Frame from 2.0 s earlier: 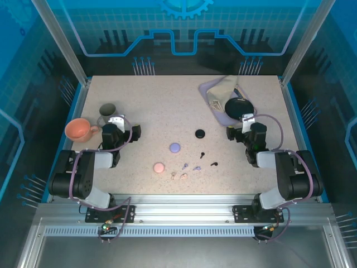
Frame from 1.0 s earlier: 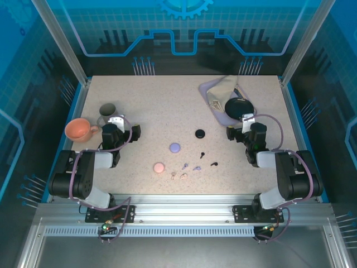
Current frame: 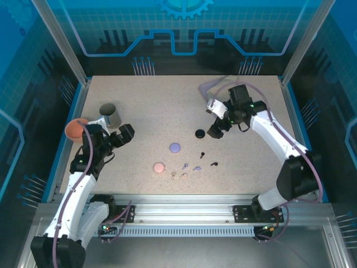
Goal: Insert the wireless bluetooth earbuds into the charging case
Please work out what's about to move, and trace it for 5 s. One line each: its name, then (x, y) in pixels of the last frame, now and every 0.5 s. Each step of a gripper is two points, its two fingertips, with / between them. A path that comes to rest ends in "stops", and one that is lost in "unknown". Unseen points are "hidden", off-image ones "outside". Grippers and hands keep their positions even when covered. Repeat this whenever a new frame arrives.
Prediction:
robot's left gripper: (114, 135)/(130, 128) (113, 138)/(129, 130) (113, 138)/(129, 131) (112, 137)/(128, 129) (112, 136)/(128, 128) (111, 137)/(128, 129) (111, 137)/(128, 129) (118, 138)/(134, 130) (143, 135)/(152, 128) (174, 133)/(182, 129) (181, 131)/(189, 128)
robot's right gripper: (209, 131)/(218, 114) (200, 137)/(206, 121) (198, 141)/(206, 127) (197, 141)/(204, 129) (198, 140)/(204, 130) (198, 140)/(203, 130) (199, 140)/(203, 131) (199, 138)/(203, 130) (197, 135)/(200, 126) (194, 134)/(197, 124) (193, 135)/(196, 126)

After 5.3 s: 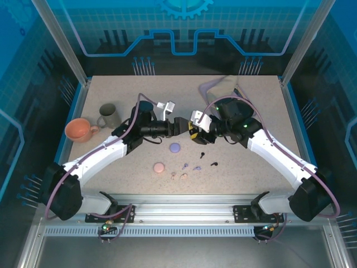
robot's left gripper: (185, 130)/(192, 127) (190, 129)/(196, 127) (193, 132)/(197, 131) (192, 131)/(194, 131) (187, 129)/(188, 130) (189, 136)/(190, 139) (191, 135)/(191, 139) (192, 136)/(192, 139) (190, 132)/(192, 141) stops
robot's right gripper: (192, 136)/(195, 126) (191, 137)/(193, 127) (191, 137)/(194, 127) (191, 139)/(196, 123) (203, 142)/(208, 122) (199, 143)/(198, 128) (195, 141)/(194, 131) (194, 140)/(193, 135) stops

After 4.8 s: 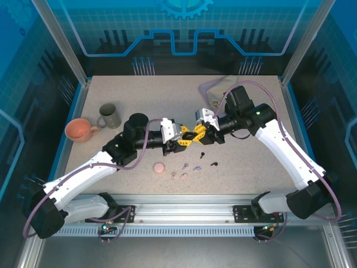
robot's right gripper: (194, 139)/(194, 135) (195, 139)/(194, 135) (195, 139)/(195, 134) (198, 142)/(198, 127) (194, 143)/(194, 128) (194, 140)/(194, 126) (194, 139)/(194, 125) (195, 136)/(196, 122) (197, 135)/(198, 121) (201, 137)/(203, 119) (197, 144)/(196, 132)

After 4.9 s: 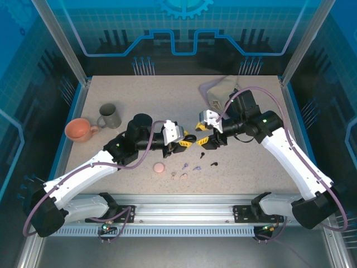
black charging case: (190, 139) (190, 139) (191, 139) (191, 139) (191, 138) (191, 138) (191, 138) (191, 137) (191, 137) (186, 141) (182, 142)
robot's left gripper: (190, 138)/(191, 143) (190, 138)/(191, 143) (190, 139)/(191, 144) (190, 138)/(192, 145) (191, 137)/(192, 144) (191, 138)/(192, 142) (191, 138)/(192, 143) (190, 138)/(191, 142) (191, 139)/(191, 144) (185, 143)/(186, 147) (180, 145)/(181, 150)
robot's right gripper: (197, 143)/(197, 130) (193, 144)/(192, 136) (193, 142)/(193, 137) (194, 142)/(194, 137) (194, 141)/(194, 136) (194, 143)/(194, 131) (194, 141)/(194, 127) (196, 137)/(196, 125) (198, 133)/(200, 120) (211, 128)/(219, 117) (212, 154)/(223, 156)

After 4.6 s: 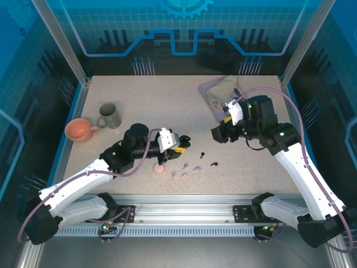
black charging case: (184, 142) (182, 142) (179, 143) (177, 144) stops
robot's left gripper: (184, 145)/(185, 149) (180, 145)/(181, 150) (179, 146)/(180, 150) stops
robot's right gripper: (211, 131)/(221, 123) (211, 156)/(222, 159) (199, 151)/(209, 153) (199, 152)/(206, 153) (199, 154)/(205, 154) (201, 154)/(205, 154) (201, 154)/(204, 154) (200, 157)/(206, 157) (199, 157)/(206, 156) stops

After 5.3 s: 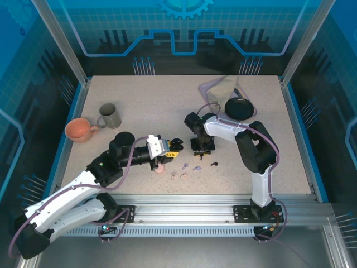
black charging case: (176, 145) (176, 145) (176, 145) (181, 145) (189, 141) (190, 141) (192, 141) (193, 141) (190, 140) (187, 140) (184, 140)
black earbud: (201, 156) (202, 157) (204, 159) hidden (203, 137) hidden hidden hidden hidden hidden (185, 141)
robot's left gripper: (177, 148)/(178, 152) (176, 148)/(178, 152) (176, 148)/(178, 152) (181, 149)/(182, 152) (190, 145)/(191, 148) (194, 144)/(196, 148) (194, 144)/(196, 148) (194, 145)/(196, 148) (194, 145)/(195, 148) (194, 144)/(195, 147) (185, 143)/(186, 146)
robot's right gripper: (199, 155)/(203, 155) (200, 156)/(203, 156) (201, 157)/(205, 156) (204, 144)/(208, 143) (204, 132)/(207, 131) (196, 136)/(199, 135) (195, 137)/(197, 135) (193, 139)/(196, 137) (191, 140)/(196, 136) (194, 137)/(207, 130) (216, 134)/(236, 134)

